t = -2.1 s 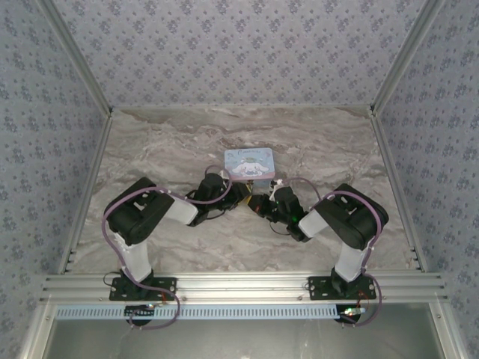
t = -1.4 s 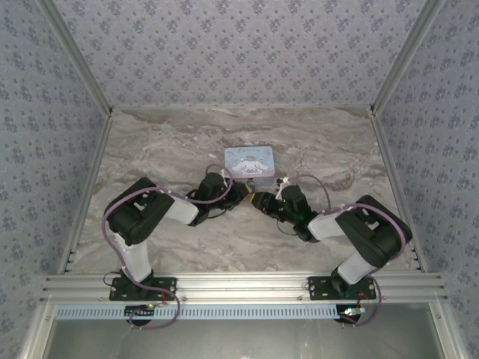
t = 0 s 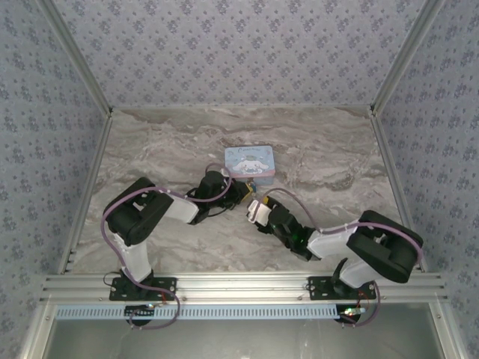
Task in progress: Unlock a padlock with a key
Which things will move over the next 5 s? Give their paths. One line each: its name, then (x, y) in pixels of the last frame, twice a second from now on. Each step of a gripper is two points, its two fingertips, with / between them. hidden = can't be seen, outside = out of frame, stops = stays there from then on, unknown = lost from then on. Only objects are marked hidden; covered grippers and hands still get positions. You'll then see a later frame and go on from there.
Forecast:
robot's right gripper: (256, 208)/(264, 198) (254, 200)/(260, 193) (255, 194)/(259, 190) (256, 191)/(257, 191) (255, 191)/(256, 190) (257, 190)/(257, 190) (251, 199)/(258, 191) (251, 197)/(257, 190) (250, 193)/(254, 188) (251, 191)/(251, 190) (251, 189)/(251, 189)

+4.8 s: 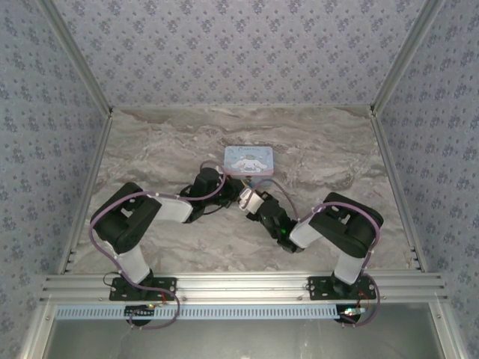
small blue padlock: (249, 184) (246, 182) (247, 181) (249, 182) (254, 188) (259, 191) stops
small silver key: hidden hidden hidden (253, 186) (256, 194) (257, 198) (256, 198) stops
robot's left gripper: (246, 185)/(246, 185) (245, 184)/(245, 183) (242, 185)/(246, 179) (223, 183)/(231, 174) (214, 187)/(224, 178) (210, 188)/(221, 178) (216, 178)/(228, 169) (226, 177)/(239, 168) (227, 181)/(238, 173) stops
robot's right gripper: (251, 190)/(251, 189) (250, 188)/(251, 188) (250, 187)/(250, 187) (251, 184)/(251, 184) (258, 192)/(258, 192) (262, 196)/(266, 198) (268, 188)/(282, 192) (261, 183)/(271, 186) (255, 182)/(263, 184) (256, 182)/(261, 183) (259, 184)/(261, 185)

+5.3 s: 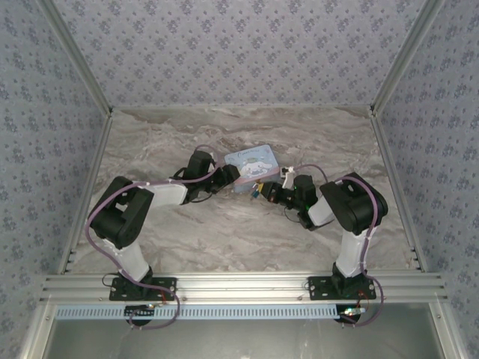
small blue padlock: (256, 191) (258, 190) (265, 194) (272, 199) (277, 206) (276, 217) (275, 227) (274, 233) stops
small silver key: (252, 198) (255, 197) (261, 201) (269, 206) (273, 213) (274, 223) (274, 234) (273, 240) stops
robot's left gripper: (227, 180)/(238, 172) (227, 180)/(238, 172) (227, 180)/(238, 173) (223, 181)/(235, 173) (207, 171)/(221, 163) (174, 170)/(192, 160) (172, 173)/(191, 164) (170, 174)/(190, 165) (170, 175)/(190, 165) (158, 177)/(182, 169) (140, 171)/(168, 169)
robot's right gripper: (260, 185)/(260, 185) (264, 184)/(264, 184) (271, 181)/(271, 181) (277, 187)/(277, 187) (286, 203)/(286, 203) (286, 218)/(286, 218) (280, 223)/(280, 223) (273, 223)/(273, 223) (269, 221)/(273, 221) (283, 199)/(295, 198) (320, 180)/(349, 182)

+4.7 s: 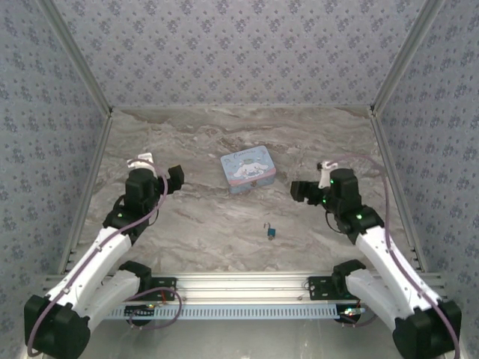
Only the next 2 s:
robot's left gripper: (145, 171)/(172, 165) (140, 174)/(167, 174) (138, 176)/(165, 175) (136, 169)/(162, 168) (135, 171)/(161, 169)
robot's right gripper: (296, 182)/(319, 181) (326, 187)/(354, 189) (325, 182)/(352, 185) (320, 168)/(346, 168) (320, 168)/(345, 168)

